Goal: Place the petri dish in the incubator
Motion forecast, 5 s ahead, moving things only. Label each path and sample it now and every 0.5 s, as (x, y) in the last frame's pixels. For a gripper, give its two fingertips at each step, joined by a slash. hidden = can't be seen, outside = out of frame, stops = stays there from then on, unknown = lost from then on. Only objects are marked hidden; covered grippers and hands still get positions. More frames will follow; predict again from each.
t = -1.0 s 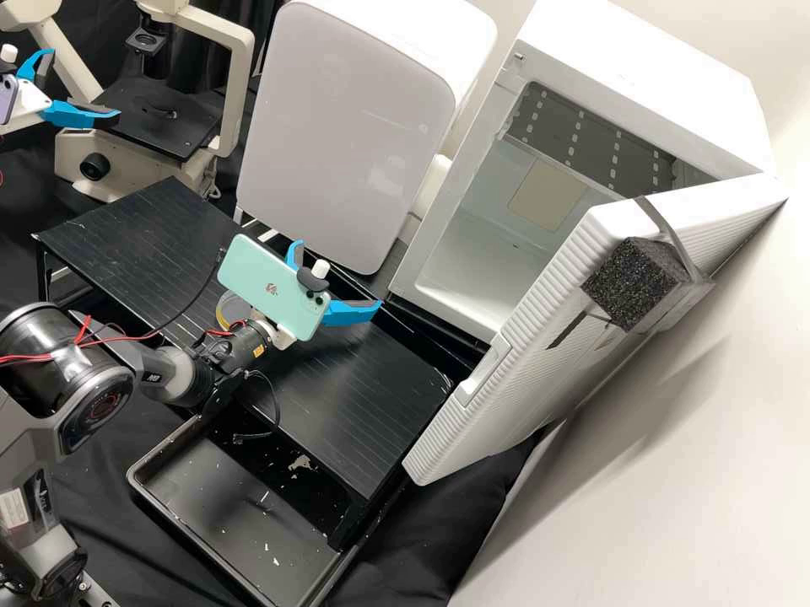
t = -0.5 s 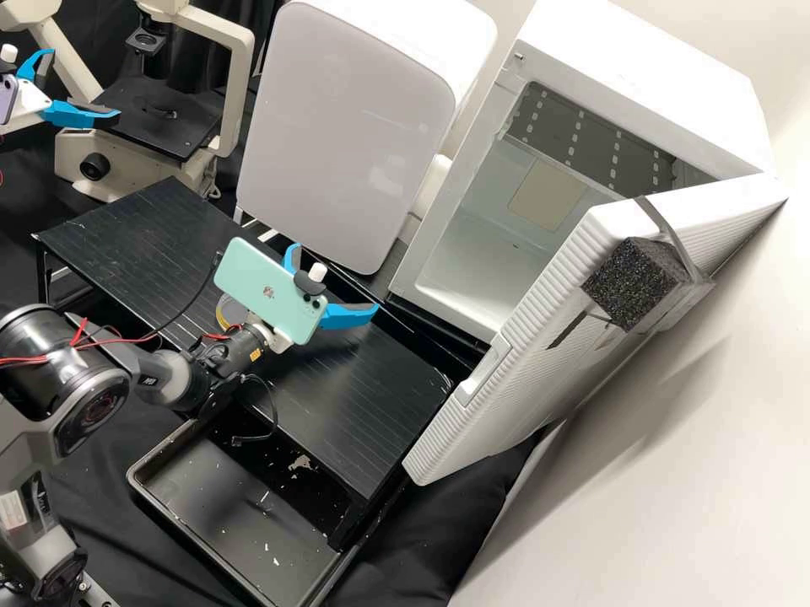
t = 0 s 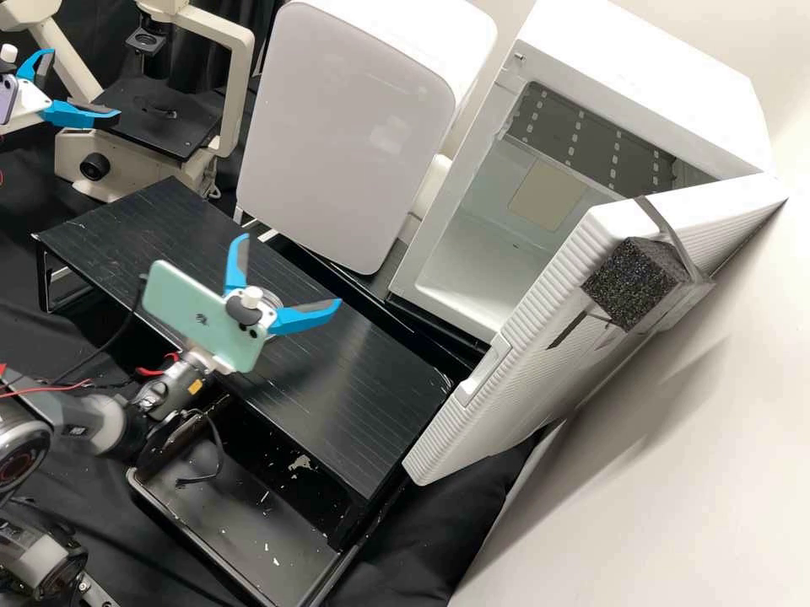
clear petri dish: (251, 312) (251, 312) (251, 312) (251, 312) (258, 314) (264, 315) (271, 315) (272, 316) (345, 325) (429, 330) (479, 322)
robot's right gripper: (336, 307)/(245, 243) (292, 325)/(195, 272) (299, 327)/(203, 271) (304, 342)/(213, 289) (319, 349)/(233, 293) (310, 336)/(248, 295) (312, 335)/(249, 294) (312, 336)/(250, 295) (378, 356)/(324, 301) (475, 365)/(429, 303) (517, 342)/(471, 283)

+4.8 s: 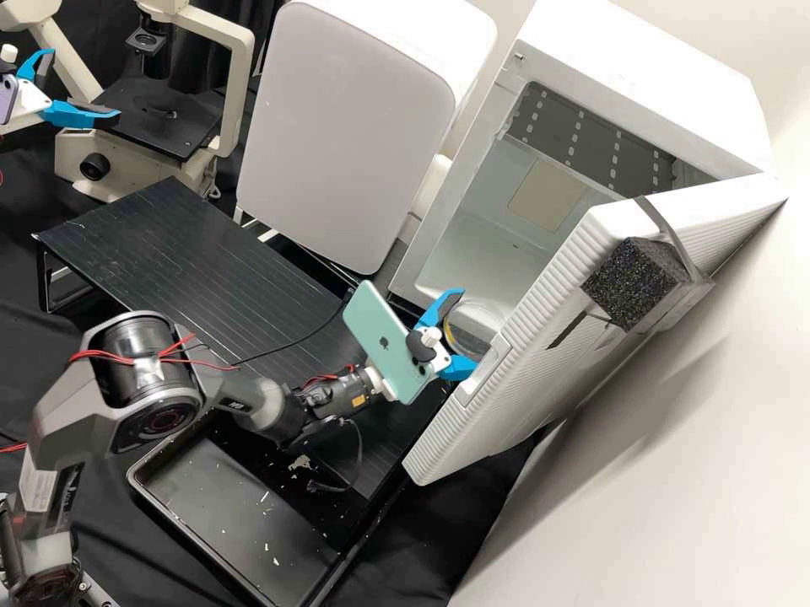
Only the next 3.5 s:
clear petri dish: (473, 329) (487, 312) (498, 297) (494, 291) stops
robot's right gripper: (509, 360)/(464, 297) (524, 334)/(479, 279) (537, 324)/(493, 271) (538, 326)/(476, 254) (537, 322)/(473, 253) (529, 332)/(464, 263) (526, 356)/(458, 274) (455, 379)/(387, 279)

